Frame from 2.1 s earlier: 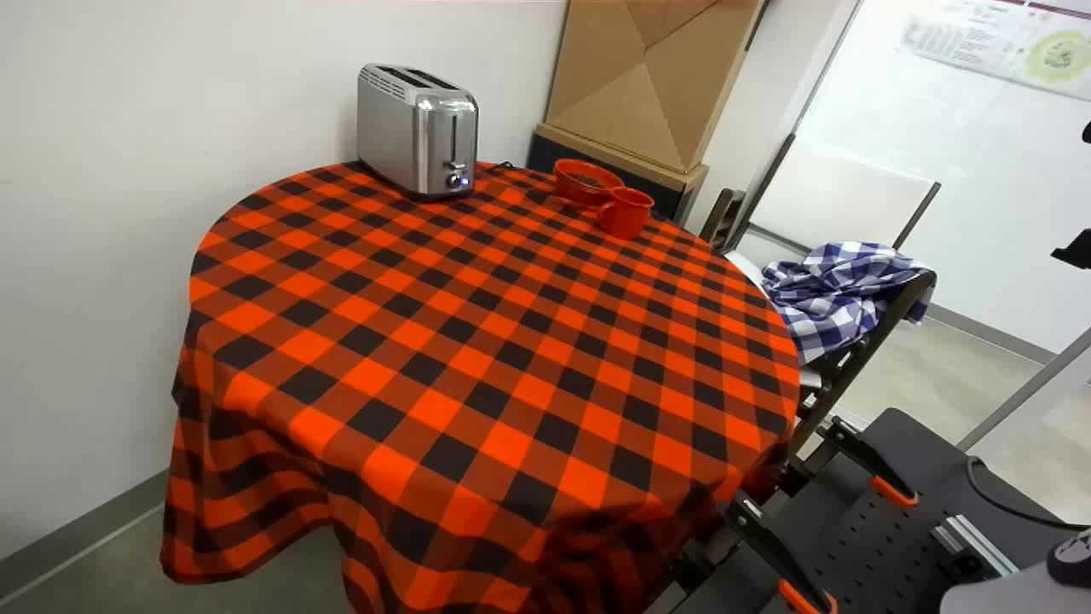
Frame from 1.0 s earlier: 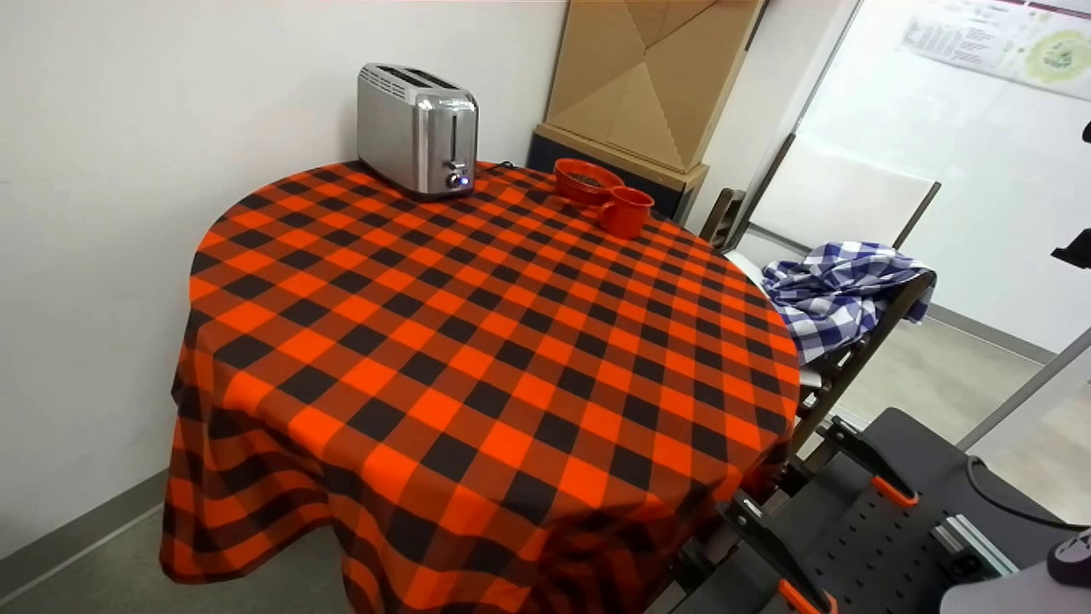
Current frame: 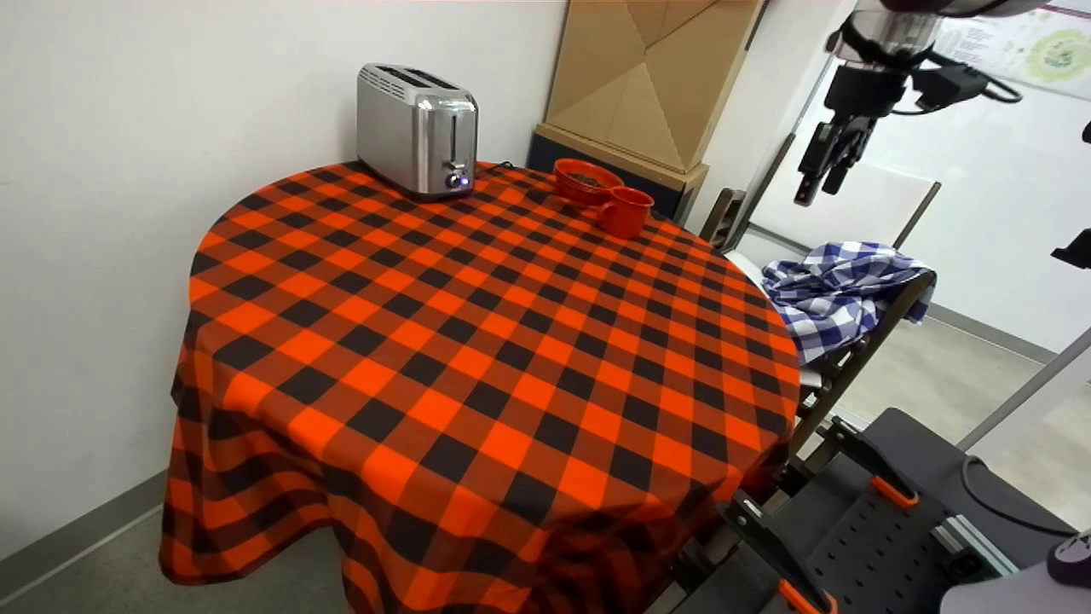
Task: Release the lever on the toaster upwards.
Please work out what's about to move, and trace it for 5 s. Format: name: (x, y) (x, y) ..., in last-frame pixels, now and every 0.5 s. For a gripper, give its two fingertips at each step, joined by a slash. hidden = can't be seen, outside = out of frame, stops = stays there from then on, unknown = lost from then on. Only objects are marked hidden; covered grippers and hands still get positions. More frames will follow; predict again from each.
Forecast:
gripper: (827, 191)/(801, 204) (739, 231)/(718, 243) (693, 231)/(672, 243) (648, 228)/(628, 238) (599, 225)/(580, 234) (602, 227)/(582, 236) (602, 229)/(582, 237) (600, 242)/(581, 251) (585, 233)/(567, 244) (570, 221)/(550, 235) (556, 206)/(536, 221)

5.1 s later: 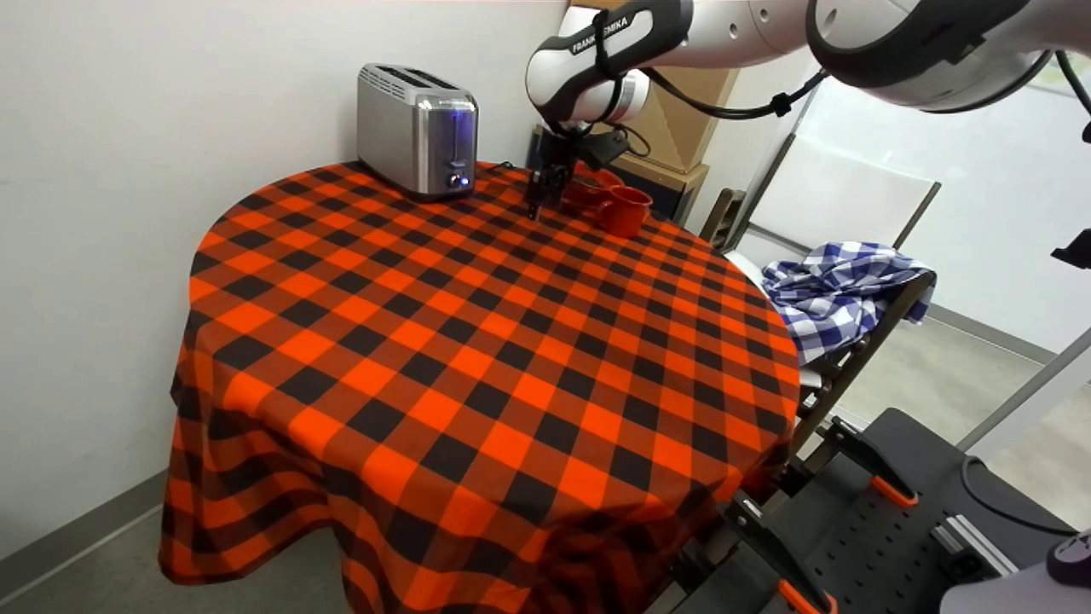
toaster lever: (455, 165) (455, 165) (455, 165) (455, 165) (455, 165) (455, 165) (455, 165) (456, 156) (458, 136) stops
gripper: (555, 205)/(534, 220) (541, 199)/(518, 215) (529, 191)/(505, 206) (521, 188)/(496, 202) (514, 183)/(488, 198) (506, 177)/(480, 193) (503, 176)/(476, 192) (499, 168)/(472, 185) (497, 164)/(470, 182) (496, 167)/(469, 185) (509, 167)/(485, 182)

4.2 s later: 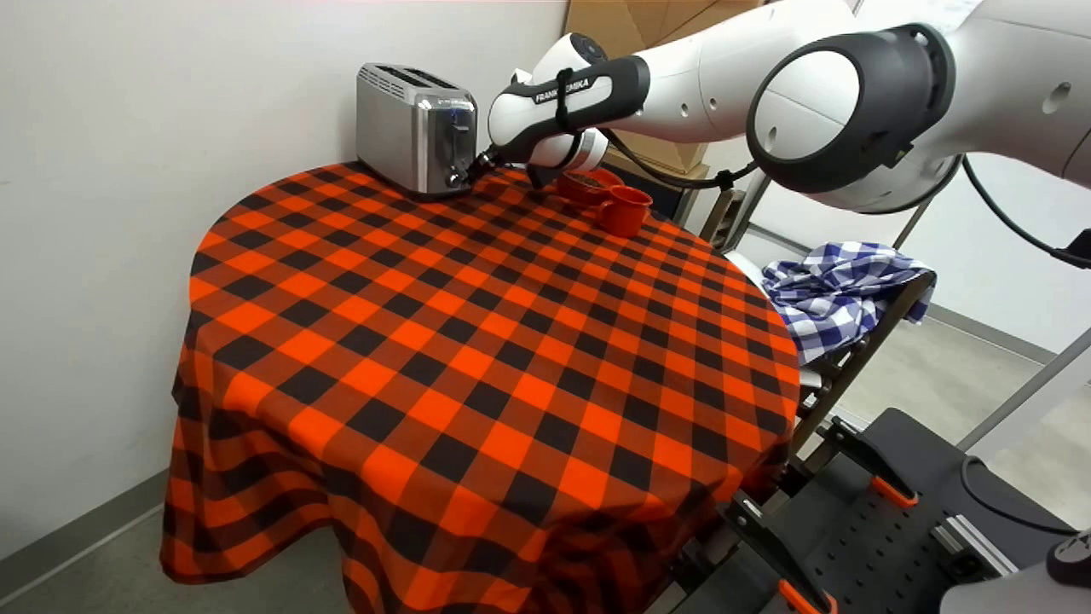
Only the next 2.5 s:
gripper: (496, 164)/(469, 182) (499, 170)/(473, 187) (514, 167)/(494, 180) (531, 159)/(516, 168) (530, 160)/(498, 165) (523, 162)/(485, 165)

